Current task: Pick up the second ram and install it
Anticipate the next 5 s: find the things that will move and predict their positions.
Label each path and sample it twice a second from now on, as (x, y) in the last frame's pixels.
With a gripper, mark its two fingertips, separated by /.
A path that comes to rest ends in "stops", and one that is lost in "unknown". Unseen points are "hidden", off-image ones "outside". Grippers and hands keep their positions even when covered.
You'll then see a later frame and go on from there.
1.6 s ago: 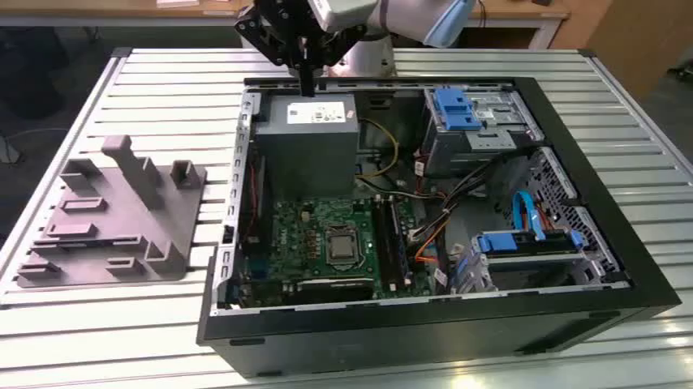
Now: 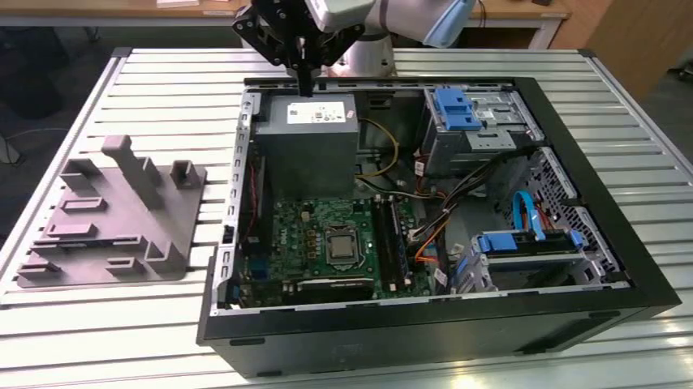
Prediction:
gripper: (305, 95)/(305, 95) (291, 96)/(290, 96) (263, 98)/(262, 98) (244, 99)/(244, 99) (232, 100)/(231, 100) (221, 101)/(221, 101) (210, 103)/(210, 103) (201, 105)/(201, 105) (191, 108)/(191, 108) (180, 113)/(180, 113) (163, 119)/(163, 119)

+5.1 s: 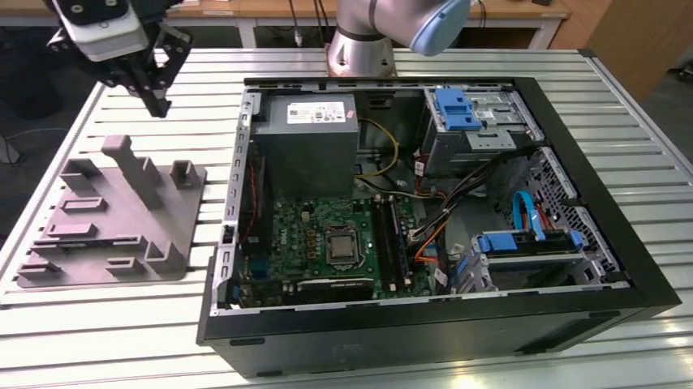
gripper: (159, 120)/(159, 120) (140, 127)/(140, 127) (132, 133)/(132, 133) (118, 140)/(117, 140) (102, 149)/(102, 149) (93, 162)/(93, 162) (84, 176)/(84, 176) (76, 189)/(76, 189) (68, 200)/(68, 200) (71, 206)/(71, 206) (74, 211)/(74, 211)

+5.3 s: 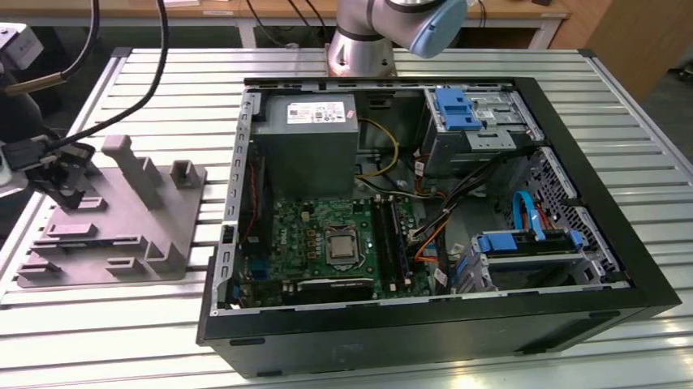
gripper: (76, 214)/(76, 214) (79, 219)/(79, 219) (82, 224)/(81, 224) (84, 228)/(84, 228) (87, 233)/(87, 233) (89, 237)/(89, 237) (88, 240)/(88, 240) stops

